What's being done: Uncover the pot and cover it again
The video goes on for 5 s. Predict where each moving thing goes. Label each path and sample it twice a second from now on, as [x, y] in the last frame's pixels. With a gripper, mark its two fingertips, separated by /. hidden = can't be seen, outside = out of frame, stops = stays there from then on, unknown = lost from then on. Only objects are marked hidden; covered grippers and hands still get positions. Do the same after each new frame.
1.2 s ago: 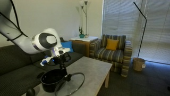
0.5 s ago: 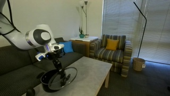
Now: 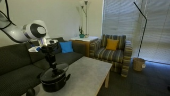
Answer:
glass lid with black knob: [54, 72] [54, 76] [54, 75] [53, 73] [51, 73] [50, 76] [51, 76] [51, 77] [51, 76] [51, 75] [53, 75]
gripper: [54, 67]/[52, 66] [54, 71]/[52, 71] [55, 72]/[52, 72] [54, 65]/[51, 65] [54, 68]/[51, 67] [51, 71]/[48, 71] [54, 71]/[50, 71] [53, 73]/[49, 73] [52, 71]/[49, 71] [53, 70]/[49, 70] [55, 69]/[51, 70]

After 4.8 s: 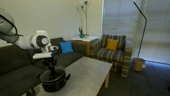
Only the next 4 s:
glass lid with black knob: [53, 74] [54, 75] [54, 75] [53, 75] [53, 76] [51, 80] [50, 81] stops
black two-handled pot: [54, 81] [54, 81] [54, 81] [54, 81] [53, 81] [51, 84] [50, 86] stops
gripper: [54, 69]/[51, 69] [56, 69]/[52, 70] [55, 70]/[52, 70] [55, 71]/[52, 71] [55, 71]/[52, 72] [53, 75]/[50, 75] [52, 77]/[48, 77] [52, 75]/[44, 75] [49, 69]/[41, 69]

